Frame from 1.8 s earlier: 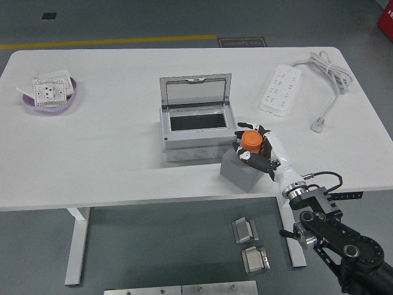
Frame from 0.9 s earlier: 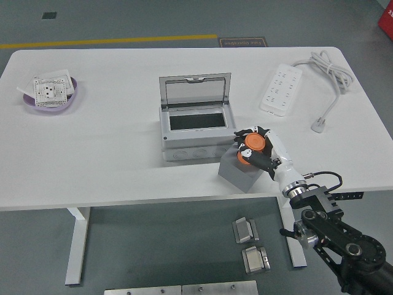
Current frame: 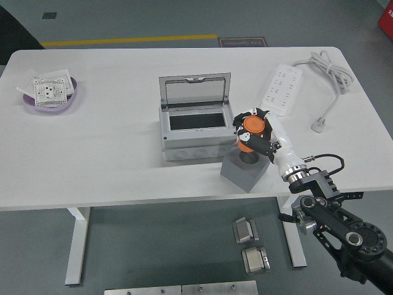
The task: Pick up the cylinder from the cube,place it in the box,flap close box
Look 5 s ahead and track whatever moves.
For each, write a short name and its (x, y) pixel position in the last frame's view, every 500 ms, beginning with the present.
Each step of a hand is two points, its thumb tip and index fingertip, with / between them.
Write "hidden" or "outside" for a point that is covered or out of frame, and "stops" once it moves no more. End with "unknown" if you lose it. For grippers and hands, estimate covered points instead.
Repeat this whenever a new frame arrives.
orange cylinder: (251, 133) (223, 115) (203, 111) (205, 109) (206, 109) (205, 110) hidden (211, 124) stops
white and black robot hand: (238, 128)/(233, 122) (208, 115)/(203, 106) (183, 116)/(176, 109) (187, 114)/(181, 109) (187, 113)/(180, 106) (184, 118)/(175, 101) (185, 122)/(177, 92) (178, 101)/(174, 67) (169, 85)/(167, 50) (179, 93)/(180, 63) (178, 103)/(178, 72)
human hand on the left: outside (76, 10)/(77, 18) (96, 43)/(96, 48) (116, 27)/(113, 33) (123, 24)/(121, 29) (114, 34)/(117, 38) stops
human hand on the right: outside outside (180, 37)/(184, 46) (186, 67)/(186, 77) (191, 85)/(187, 96) (191, 85)/(187, 97) stops

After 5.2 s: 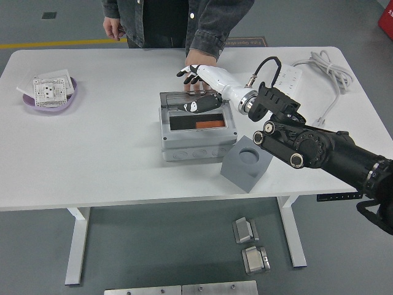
transparent hinged box lid: (195, 98) (196, 104) (197, 116) stops
white and black robot hand: (178, 107)/(177, 75) (182, 120)/(180, 86) (182, 134)/(180, 98) (195, 141)/(196, 104) (240, 126)/(248, 94) (291, 96)/(300, 74) (316, 82)/(323, 66) (318, 81)/(326, 67) (317, 83)/(324, 68) (313, 83)/(319, 69) (310, 84)/(316, 70)
human hand on the left: (117, 36)/(119, 40) (116, 36)/(118, 40) (113, 33)/(115, 37) (102, 26)/(103, 31) outside outside outside outside outside outside outside

